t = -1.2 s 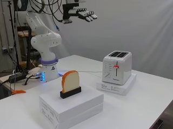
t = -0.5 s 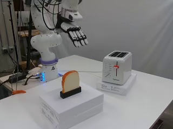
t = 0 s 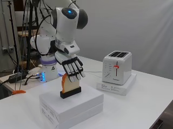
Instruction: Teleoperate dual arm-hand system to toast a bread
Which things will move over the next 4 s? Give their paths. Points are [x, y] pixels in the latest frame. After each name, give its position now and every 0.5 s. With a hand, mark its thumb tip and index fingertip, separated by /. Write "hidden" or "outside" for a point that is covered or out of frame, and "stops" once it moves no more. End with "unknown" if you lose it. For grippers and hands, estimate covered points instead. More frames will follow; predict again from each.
slice of bread: [71, 83] [87, 66] [102, 50] [119, 48] [122, 54] [122, 55] [122, 55] [122, 56] [122, 60]
red toaster lever: [116, 67] [116, 67] [116, 67] [116, 67] [116, 67] [116, 67] [116, 67] [116, 69] [115, 73]
five-fingered robot hand: [72, 76]/[84, 77] [85, 62]/[94, 59] [98, 47]/[104, 42] [116, 45]/[122, 42] [123, 42]/[133, 40] [115, 49]/[124, 50] [110, 62]/[119, 65] [112, 72]/[121, 77] [112, 77]/[121, 84]

